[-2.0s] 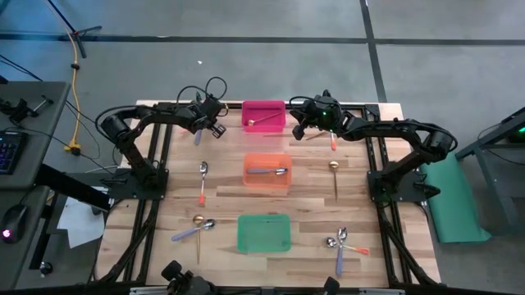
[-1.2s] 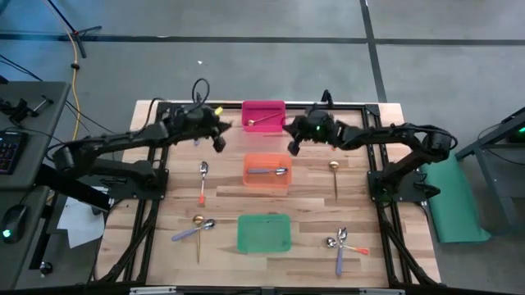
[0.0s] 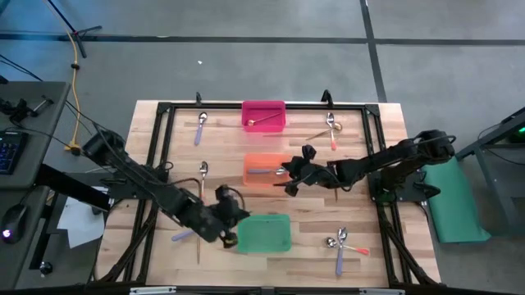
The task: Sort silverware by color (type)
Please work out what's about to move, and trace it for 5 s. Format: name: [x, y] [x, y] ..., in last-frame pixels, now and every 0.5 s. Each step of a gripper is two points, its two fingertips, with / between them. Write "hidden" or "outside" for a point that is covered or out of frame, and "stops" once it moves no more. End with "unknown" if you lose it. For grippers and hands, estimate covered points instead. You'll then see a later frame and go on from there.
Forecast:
robot's left gripper: [250, 214]/[250, 214] [277, 234]/[277, 234] [279, 225]/[279, 225] [277, 229]/[278, 232] [276, 230]/[276, 230] [274, 216]/[274, 216] [259, 186]/[259, 186] [247, 171]/[247, 172] [243, 162]/[243, 162] [240, 155]/[240, 155] [237, 148]/[237, 148]
robot's right gripper: [281, 165]/[281, 165] [282, 158]/[282, 158] [283, 159]/[283, 159] [284, 159]/[284, 159] [284, 157]/[284, 157] [288, 153]/[288, 153] [300, 140]/[300, 140] [317, 132]/[320, 127] [320, 136]/[322, 130] [323, 135]/[323, 129] [325, 138]/[325, 134]

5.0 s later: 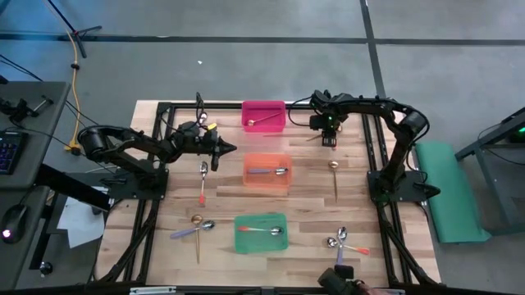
gold spoon: [325, 133] [312, 121] [300, 109] [287, 104] [276, 111] [264, 117] stops
robot's right gripper: [325, 138]/[325, 134] [325, 136]/[325, 136] [311, 117]/[311, 117] [277, 105]/[277, 105] [266, 117]/[266, 117] [268, 118]/[268, 118] [266, 114]/[267, 111] [254, 112]/[254, 111] [270, 128]/[270, 128] [297, 171]/[297, 171] [307, 207]/[308, 206]

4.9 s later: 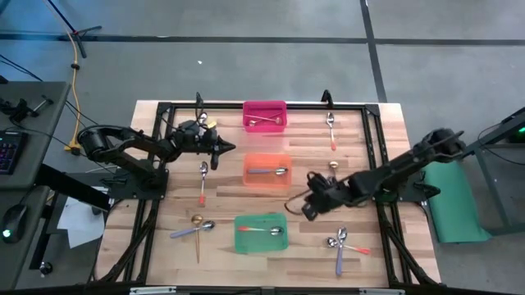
red-handled spoon: [347, 247] [347, 247] [347, 247] hidden hidden hidden hidden hidden hidden hidden [263, 232]
robot's left gripper: [236, 147]/[236, 147] [237, 155]/[237, 155] [238, 161]/[238, 161] [239, 164]/[239, 164] stops
robot's right gripper: [304, 200]/[305, 199] [317, 230]/[320, 225] [331, 248]/[333, 241] [333, 251]/[335, 244] [334, 245]/[336, 239] [335, 241]/[335, 241] [318, 237]/[318, 237] [277, 223]/[277, 223] [262, 232]/[262, 232] [258, 228]/[258, 228] [256, 230]/[256, 229]

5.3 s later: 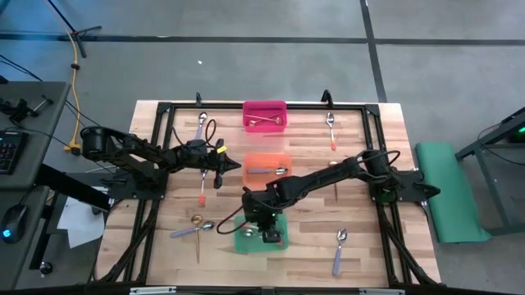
purple-handled spoon: [193, 230] [193, 230] [193, 230] [193, 230] [193, 230] [193, 230] [195, 227] [207, 210] [218, 192] [233, 175] [258, 162]
robot's left gripper: [241, 166]/[241, 166] [241, 167]/[241, 167] [241, 169]/[241, 169] [235, 182]/[235, 182] [200, 200]/[200, 201] [181, 222]/[184, 229] [186, 225]/[189, 234] [187, 229]/[189, 235] [188, 227]/[189, 229] [242, 177]/[243, 179] [261, 163]/[261, 165]
robot's right gripper: [259, 231]/[259, 227] [257, 205]/[256, 205] [252, 188]/[252, 188] [279, 171]/[279, 171] [283, 163]/[283, 163] [280, 167]/[280, 167] [280, 166]/[280, 166] [280, 167]/[280, 167] [280, 167]/[280, 167] [281, 165]/[281, 165] [296, 161]/[296, 161]

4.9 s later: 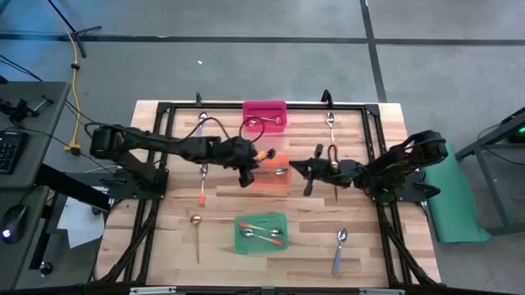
purple-handled spoon: [255, 161] [267, 166] [268, 169] [269, 172] stops
robot's left gripper: [258, 164]/[258, 166] [266, 166]/[266, 168] [263, 167]/[263, 170] [266, 165]/[266, 168] [251, 153]/[251, 153] [239, 146]/[239, 146] [235, 141]/[235, 141] [235, 141]/[235, 141] [234, 142]/[234, 142] stops
robot's right gripper: [288, 163]/[288, 163] [303, 159]/[303, 159] [302, 157]/[302, 157] [299, 146]/[299, 146] [289, 133]/[289, 133] [304, 120]/[304, 120] [329, 122]/[332, 121] [330, 129]/[335, 128] [329, 127]/[332, 126] [329, 128]/[330, 128] [328, 131]/[329, 131]

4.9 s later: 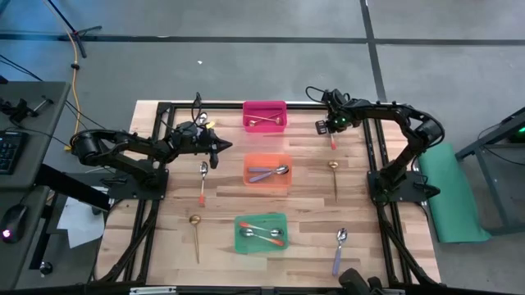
red-handled spoon: [330, 131] [330, 131] [316, 145] [290, 183] [269, 220] [263, 230] [261, 225] stops
robot's right gripper: [328, 131]/[330, 130] [329, 131]/[329, 131] [315, 136]/[315, 136] [286, 185]/[286, 185] [257, 224]/[257, 224] [259, 231]/[259, 231] [255, 228]/[255, 228] [260, 227]/[260, 227] [260, 230]/[260, 224] [252, 216]/[252, 216] [257, 190]/[257, 190]

